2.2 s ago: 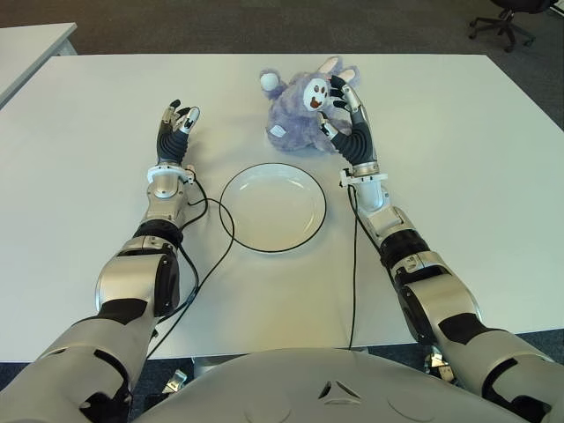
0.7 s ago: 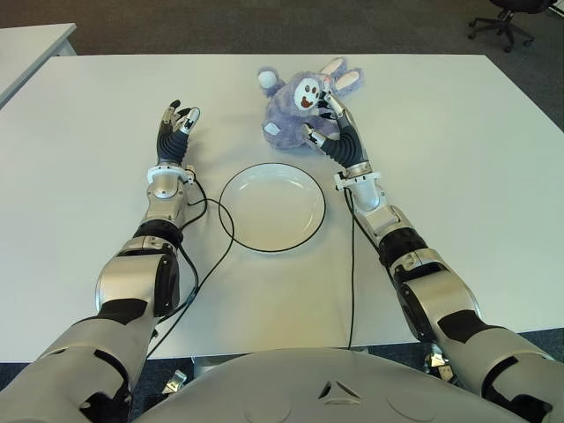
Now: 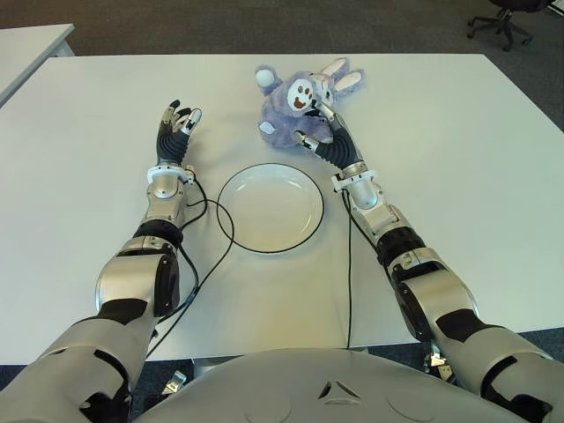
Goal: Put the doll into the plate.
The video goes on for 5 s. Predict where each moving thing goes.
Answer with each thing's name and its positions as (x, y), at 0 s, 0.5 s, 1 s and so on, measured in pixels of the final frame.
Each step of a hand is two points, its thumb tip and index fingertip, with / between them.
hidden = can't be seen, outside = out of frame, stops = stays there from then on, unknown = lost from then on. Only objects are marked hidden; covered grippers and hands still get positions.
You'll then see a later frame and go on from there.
right robot hand: (297, 132)/(312, 103) (297, 134)/(310, 106) (299, 135)/(307, 110) (308, 135)/(310, 117) (314, 136)/(316, 119) (315, 136)/(318, 120) (315, 135)/(320, 119) (317, 133)/(323, 117) (320, 129)/(327, 114) (323, 124)/(331, 111) (325, 119)/(331, 107)

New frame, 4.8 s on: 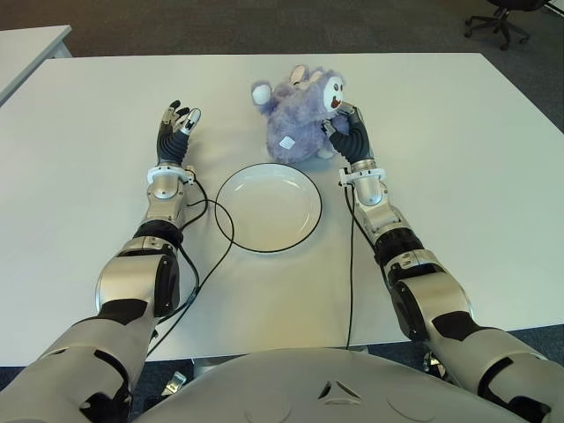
purple plush rabbit doll: (303, 115) (305, 115) (308, 113) (313, 111) (317, 108) (319, 108) (319, 108) stops
right robot hand: (324, 121)/(331, 108) (327, 117)/(332, 104) (330, 115)/(333, 101) (336, 111)/(335, 100) (342, 108)/(337, 98) (344, 107)/(338, 97) (345, 107)/(338, 97) (346, 106)/(339, 96) stops

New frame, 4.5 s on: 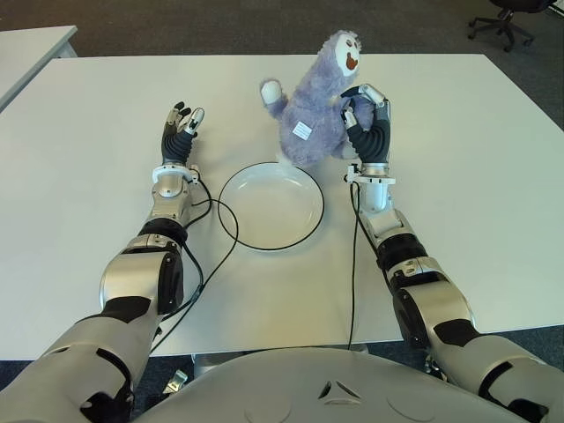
purple plush rabbit doll: (321, 107) (323, 106) (325, 105) (328, 103) (330, 98) (332, 93) (333, 89) (334, 85) (333, 82) (327, 81) (316, 92)
right robot hand: (347, 106)/(341, 95) (349, 105)/(343, 94) (352, 104)/(345, 93) (354, 102)/(348, 91) (357, 97)/(352, 85) (359, 92)/(354, 81) (361, 87)/(355, 76) (362, 82)/(357, 70) (364, 77)/(359, 63) (358, 75)/(352, 61) (346, 85)/(340, 71)

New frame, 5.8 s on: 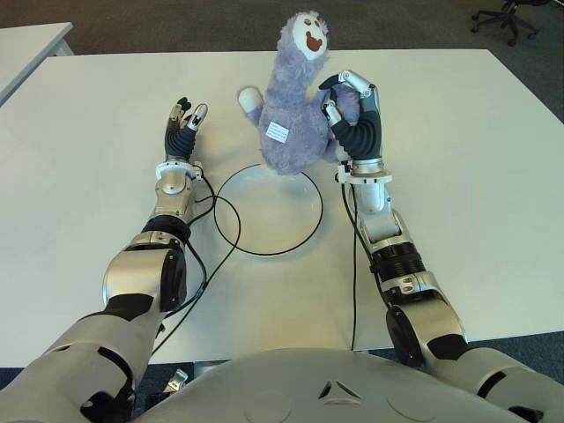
purple plush rabbit doll: (299, 109) (292, 117) (286, 126) (280, 134) (275, 141) (270, 145) (264, 152) (259, 158) stops
white plate with dark rim: (271, 208) (271, 208) (271, 208) (271, 208) (271, 208) (270, 208) (266, 212) (264, 220) stops
right robot hand: (328, 101)/(319, 87) (321, 109)/(311, 95) (313, 118)/(303, 105) (305, 127)/(294, 115) (297, 134)/(285, 122) (291, 137)/(279, 126) (285, 146)/(271, 135) (281, 152)/(268, 142) stops

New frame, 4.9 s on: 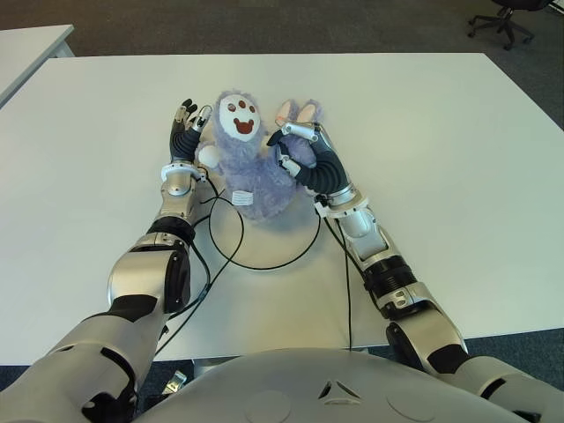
purple plush rabbit doll: (260, 160) (259, 162) (256, 161) (252, 158) (250, 153) (248, 150) (246, 149) (245, 149) stops
white plate with dark rim: (264, 221) (264, 221) (265, 221) (265, 219) (265, 216) (265, 214) (264, 212) (264, 212) stops
right robot hand: (282, 155)/(267, 145) (281, 157)/(266, 146) (278, 158)/(263, 147) (274, 158)/(260, 147) (272, 155)/(258, 143) (268, 151)/(256, 134) (260, 148)/(249, 118) (254, 165)/(255, 105) (257, 173)/(264, 81) (261, 184)/(262, 82) (259, 191)/(261, 84)

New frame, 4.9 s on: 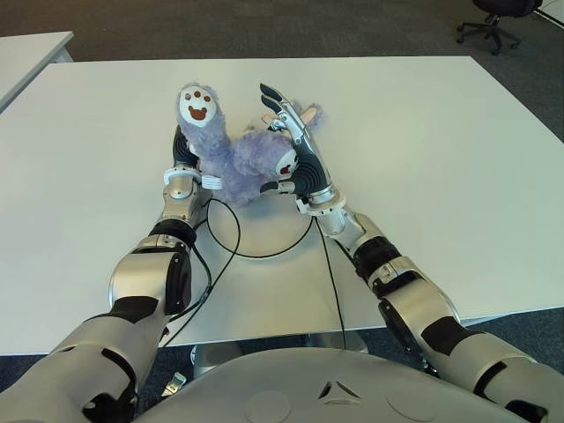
white plate with dark rim: (260, 211) (259, 211) (258, 211) (258, 211) (257, 211) (256, 213) (255, 215) (253, 218) stops
right robot hand: (260, 190)/(261, 84) (255, 191)/(260, 84) (252, 190)/(261, 82) (263, 186)/(283, 72) (276, 182)/(308, 60) (286, 179)/(320, 56) (296, 171)/(325, 52) (306, 159)/(330, 47) (313, 151)/(334, 45) (312, 150)/(333, 46) (310, 150)/(325, 48)

